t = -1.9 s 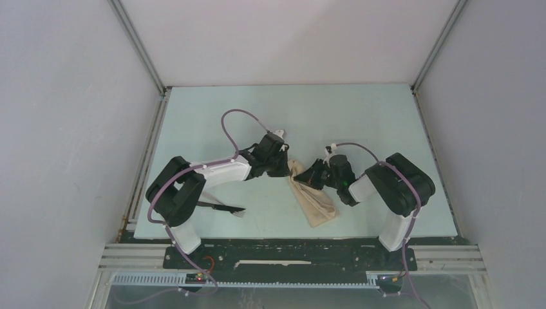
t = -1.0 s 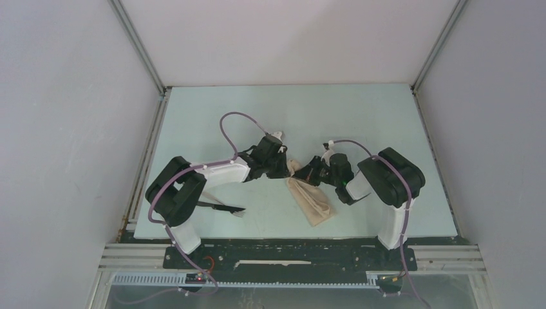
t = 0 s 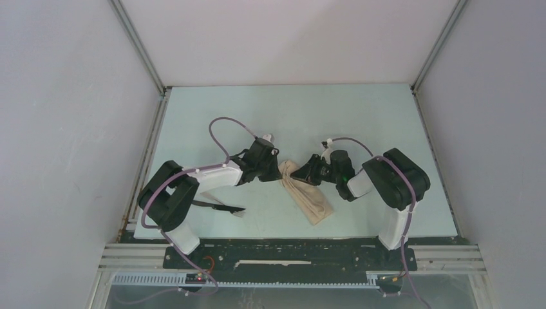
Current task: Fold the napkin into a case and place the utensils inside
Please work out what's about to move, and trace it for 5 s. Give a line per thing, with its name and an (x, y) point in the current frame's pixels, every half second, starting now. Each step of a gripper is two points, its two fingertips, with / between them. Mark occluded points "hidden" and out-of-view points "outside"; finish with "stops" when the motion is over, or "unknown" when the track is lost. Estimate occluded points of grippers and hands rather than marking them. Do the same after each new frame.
beige cloth napkin: (306, 193) (305, 193) (300, 190) (300, 190) (300, 190) (299, 190) (298, 190) (293, 190) stops
robot's left gripper: (282, 177)/(282, 177) (282, 177)/(282, 177) (280, 174)/(280, 174) (274, 176)/(274, 176) (275, 175)/(275, 175) (273, 176)/(273, 176) (272, 177)/(272, 177) (270, 179)/(270, 179) (262, 173)/(271, 171) (264, 177)/(267, 176) (271, 175)/(271, 175)
robot's right gripper: (291, 174)/(293, 175) (286, 171)/(286, 171) (276, 172)/(276, 172) (283, 169)/(284, 170) (273, 173)/(273, 173) (274, 175)/(275, 175) (280, 171)/(281, 171) (268, 177)/(268, 177) (272, 176)/(274, 177) (286, 179)/(288, 179) (284, 194)/(285, 194)

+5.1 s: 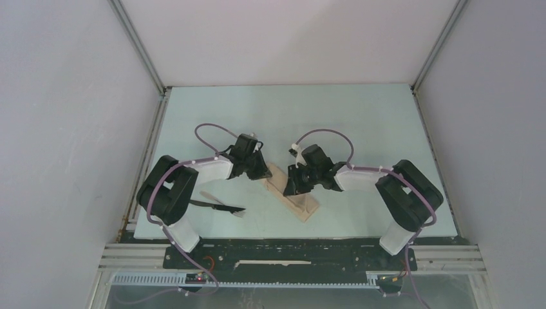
beige cloth napkin: (291, 192) (291, 192) (291, 192) (291, 192) (289, 193) (274, 199) (285, 195) (287, 195) (288, 195) (288, 193) (288, 189)
robot's left gripper: (271, 175)/(271, 175) (271, 174)/(271, 174) (271, 174)/(271, 174) (271, 174)/(271, 174) (255, 158)/(258, 157) (234, 157)/(238, 156) (251, 176)/(254, 175) (286, 165)/(287, 165) (287, 169)/(287, 169) (283, 165)/(286, 163) (279, 165)/(283, 161)
robot's right gripper: (284, 194)/(288, 193) (287, 200)/(300, 191) (283, 209)/(295, 195) (285, 210)/(293, 201) (289, 203)/(289, 203) (277, 204)/(277, 204) (293, 201)/(293, 201) (302, 186)/(311, 186) (300, 216)/(304, 217) (284, 210)/(291, 210) (293, 219)/(301, 220)

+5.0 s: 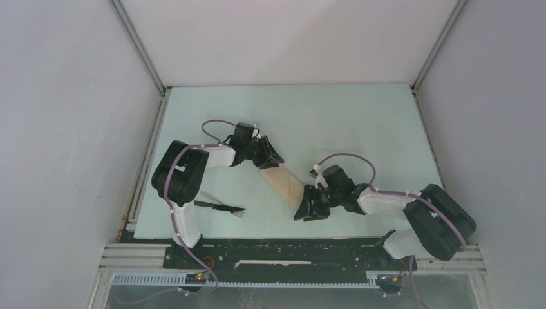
beige cloth napkin: (288, 189) (297, 182) (297, 182) (301, 182) (321, 184) (324, 184) (326, 183) (337, 174) (348, 154) (348, 153) (357, 143)
robot's left gripper: (278, 164)/(283, 161) (267, 150)/(278, 144) (271, 159)/(284, 154) (274, 173)/(284, 168) (316, 200)/(327, 196) (270, 192)/(284, 187) (245, 180)/(260, 177) (237, 168)/(252, 166) stops
robot's right gripper: (295, 217)/(304, 219) (328, 158)/(341, 163) (318, 196)/(329, 203) (319, 180)/(326, 189) (339, 139)/(352, 148) (313, 187)/(336, 183) (313, 213)/(333, 201) (347, 196)/(367, 187) (373, 168)/(394, 163) (330, 169)/(350, 173) (337, 146)/(355, 152)

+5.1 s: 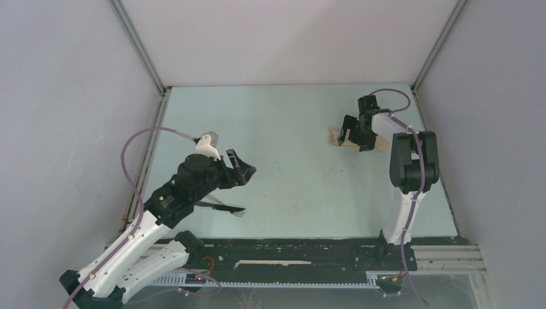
robot's left gripper: (236, 170)/(254, 168) (239, 172)/(257, 168) (237, 172)/(255, 168) (238, 173)/(256, 168) (238, 172)/(256, 168) (238, 173)/(256, 169) (233, 177)/(251, 171) (226, 182)/(243, 174) (205, 209)/(211, 195) (201, 214)/(202, 203) (204, 208)/(205, 203)
robot's right gripper: (340, 145)/(358, 150) (336, 118)/(348, 129) (332, 122)/(334, 135) (325, 121)/(328, 133) (323, 124)/(326, 136) (323, 132)/(326, 144) (366, 122)/(369, 135) (368, 127)/(370, 141) (310, 145)/(324, 149) (294, 168)/(309, 167) (294, 170)/(309, 169)

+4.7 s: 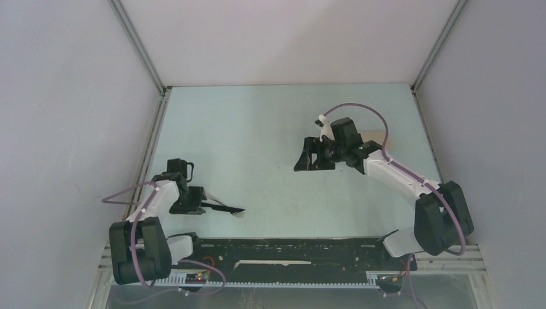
black knife: (217, 207) (217, 207) (215, 207) (245, 180) (263, 176) (265, 174) (267, 172) (282, 160) (316, 148) (335, 148) (338, 146)
robot's left gripper: (203, 212)/(204, 201) (205, 205)/(205, 204) (202, 200)/(203, 199) (248, 159)/(248, 159) (263, 156)/(264, 156) (266, 154)/(266, 154) (267, 156)/(268, 156) (261, 141)/(280, 139) (250, 152)/(271, 153) (248, 162)/(268, 164) (248, 161)/(268, 164)
robot's right gripper: (295, 169)/(310, 168) (290, 174)/(306, 173) (272, 189)/(282, 188) (260, 190)/(267, 189) (265, 191)/(268, 191) (264, 188)/(266, 189) (263, 188)/(264, 188) (269, 179)/(269, 179) (300, 153)/(300, 153) (322, 145)/(322, 145) (318, 144)/(318, 144)

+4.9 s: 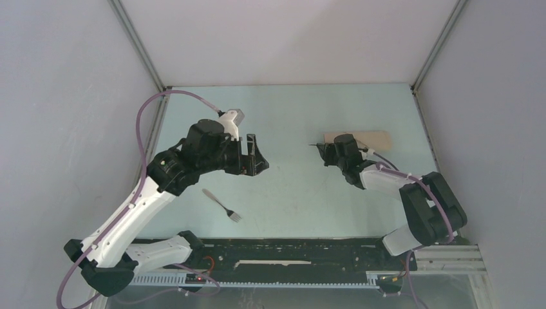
black knife: (338, 146) (337, 144) (336, 141) (337, 140) (342, 140) (350, 140) (357, 142) stops
robot's left gripper: (248, 161)/(268, 164) (248, 161)/(268, 164) (247, 160)/(267, 162) (248, 160)/(267, 162) (247, 159)/(267, 160) (249, 159)/(268, 161) (251, 160)/(270, 161) (252, 160)/(271, 161) (253, 160)/(272, 162) (254, 161)/(272, 162) (239, 169)/(259, 167)
robot's right gripper: (319, 145)/(319, 145) (318, 145)/(318, 145) (316, 137)/(316, 137) (316, 141)/(316, 141) (324, 139)/(324, 139) (332, 140)/(332, 140) (339, 142)/(339, 142) (343, 141)/(343, 141) (343, 142)/(343, 142) (343, 141)/(343, 145) (324, 126)/(335, 134)

